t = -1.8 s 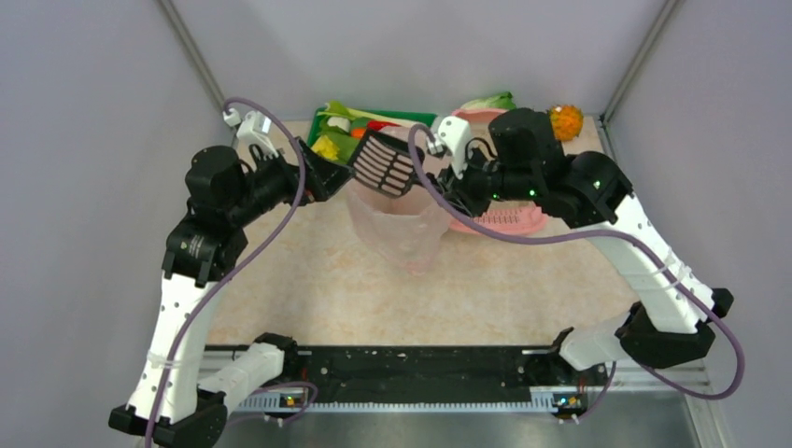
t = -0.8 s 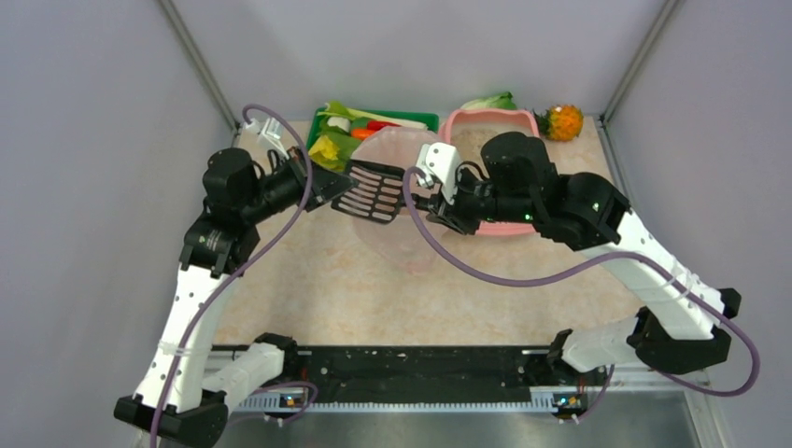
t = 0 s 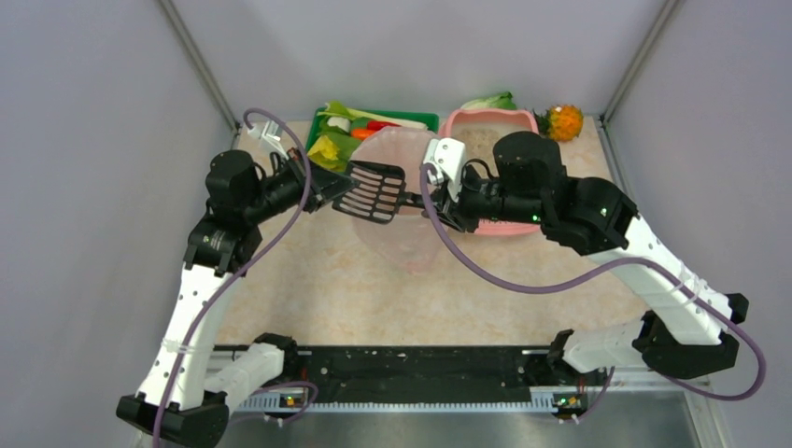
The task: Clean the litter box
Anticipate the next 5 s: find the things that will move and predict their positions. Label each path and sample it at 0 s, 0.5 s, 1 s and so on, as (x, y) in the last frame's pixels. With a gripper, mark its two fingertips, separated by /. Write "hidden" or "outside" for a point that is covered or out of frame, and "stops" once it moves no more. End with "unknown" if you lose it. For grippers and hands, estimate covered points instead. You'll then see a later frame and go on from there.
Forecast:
black slotted litter scoop: (381, 193) (416, 141) (509, 122) (502, 152) (500, 160) (505, 156) (506, 155) (504, 152) (504, 151) (504, 148) (505, 141)
robot's left gripper: (359, 182)/(359, 182) (301, 166)/(329, 160) (262, 174)/(298, 166) (268, 178)/(303, 171) stops
robot's right gripper: (422, 211)/(425, 202) (450, 169)/(456, 162) (519, 142)/(527, 143) (501, 163)/(508, 165) (499, 167)/(505, 169) (501, 165)/(507, 168) (501, 169)/(506, 171) (502, 164)/(508, 166) (507, 173)/(513, 173) (515, 173)/(521, 171) (511, 167)/(517, 166)

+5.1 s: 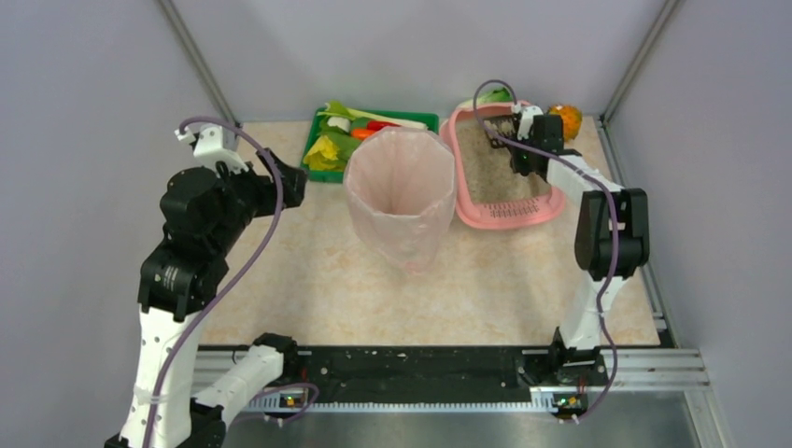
black slotted litter scoop: (506, 139) (508, 143) (508, 144) (511, 140) (513, 128) (514, 127) (508, 99) (454, 119) (418, 161) (425, 153) (416, 159)
robot's left gripper: (269, 178)/(305, 171) (269, 182)/(305, 175) (274, 184)/(309, 179) (275, 185)/(310, 180) (277, 185)/(311, 180) (279, 185)/(313, 180) (284, 193)/(318, 187) (286, 196)/(320, 190) (285, 197)/(319, 192) stops
robot's right gripper: (513, 164)/(519, 163) (516, 168)/(522, 167) (513, 177)/(519, 176) (515, 175)/(522, 174) (519, 161)/(525, 161) (522, 168)/(528, 167) (524, 133)/(531, 130) (480, 159)/(486, 153) (453, 188)/(458, 180) (465, 178)/(467, 170) (454, 172)/(453, 164)

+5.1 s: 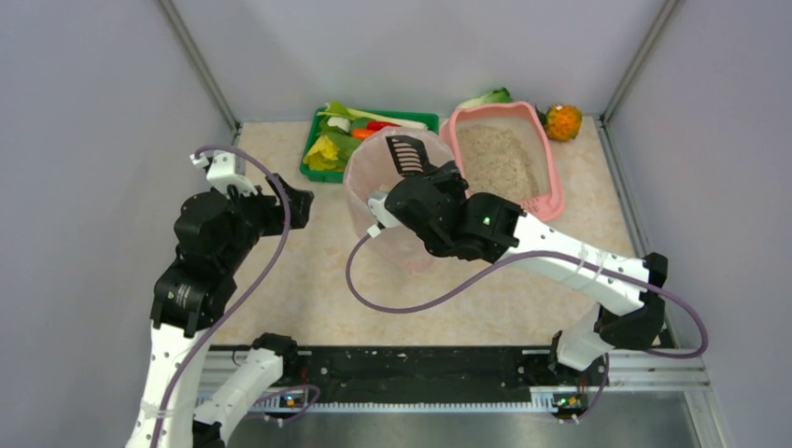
black slotted litter scoop: (413, 161) (412, 155) (420, 148) (420, 145) (423, 132) (471, 97) (517, 92) (534, 127) (506, 153) (502, 159) (510, 163)
robot's right gripper: (452, 171)/(450, 163) (450, 167)/(448, 160) (461, 159)/(459, 152) (459, 167)/(460, 159) (465, 163)/(470, 155) (502, 133)/(511, 128) (532, 138)/(541, 136) (539, 160)/(547, 161) (500, 174)/(506, 177) (497, 171)/(501, 176) (500, 179)/(504, 184)

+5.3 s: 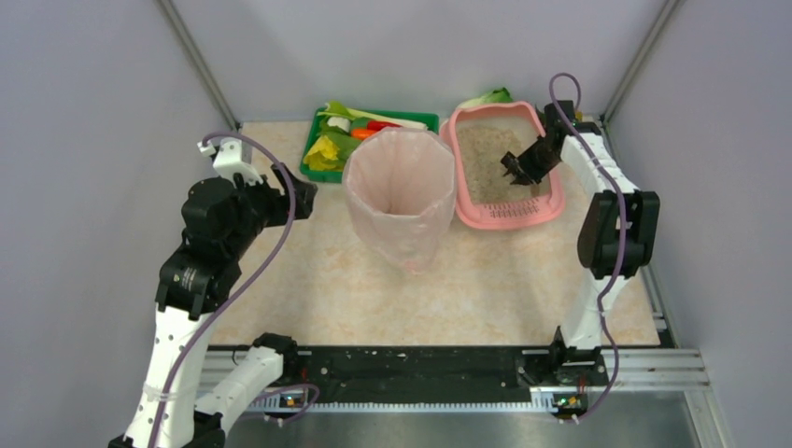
black slotted litter scoop: (516, 166) (511, 155) (507, 149) (510, 142) (511, 137) (516, 132) (519, 131) (525, 127) (534, 116) (510, 81) (437, 121)
robot's right gripper: (507, 177)/(511, 182) (507, 172)/(512, 175) (511, 169)/(517, 171) (517, 167)/(523, 167) (520, 166)/(525, 164) (526, 162)/(532, 161) (525, 165)/(531, 164) (530, 165)/(536, 165) (540, 157)/(546, 156) (523, 126)/(531, 124) (466, 161)/(472, 156)

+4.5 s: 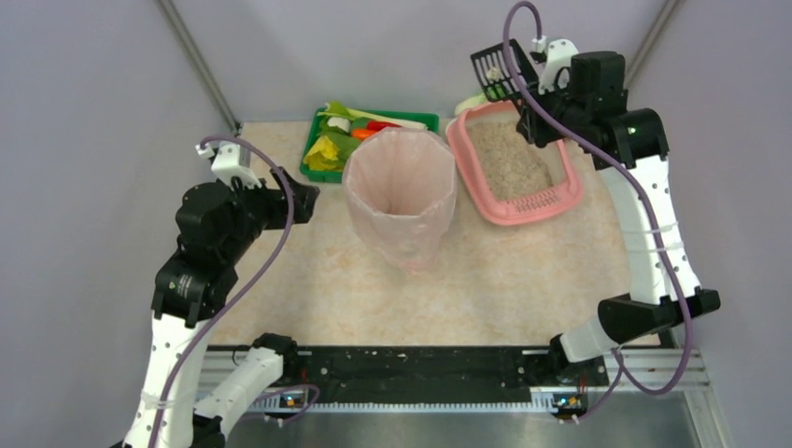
black slotted litter scoop: (509, 79) (432, 123) (427, 151) (406, 155) (405, 160) (412, 174) (419, 148) (449, 120) (514, 110) (520, 160) (514, 172)
robot's right gripper: (519, 127)/(526, 124) (464, 165)/(470, 159) (466, 189)/(469, 181) (450, 172)/(450, 165) (453, 176)/(451, 169) (460, 179)/(458, 172) (469, 162)/(470, 155) (486, 161)/(492, 155) (535, 156)/(543, 153) (527, 194)/(534, 194) (522, 199)/(529, 199)

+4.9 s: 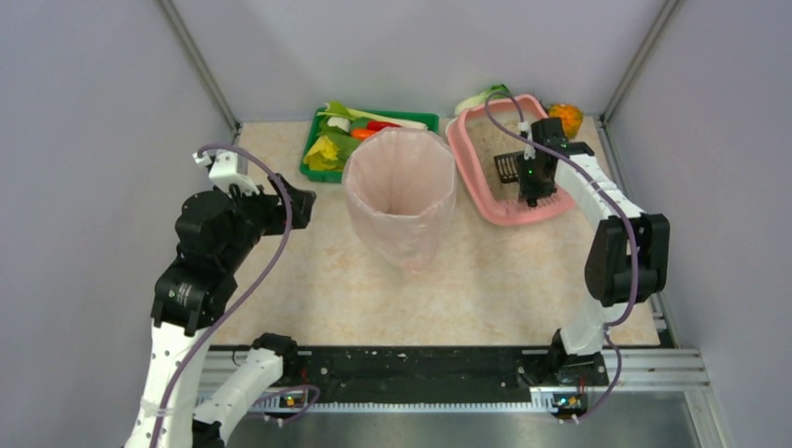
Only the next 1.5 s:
robot's left gripper: (279, 197)/(313, 192) (274, 198)/(310, 194) (269, 201)/(304, 196) (232, 213)/(270, 202)
robot's right gripper: (522, 200)/(529, 199) (518, 199)/(533, 199) (527, 169)/(567, 170) (603, 162)/(655, 177)

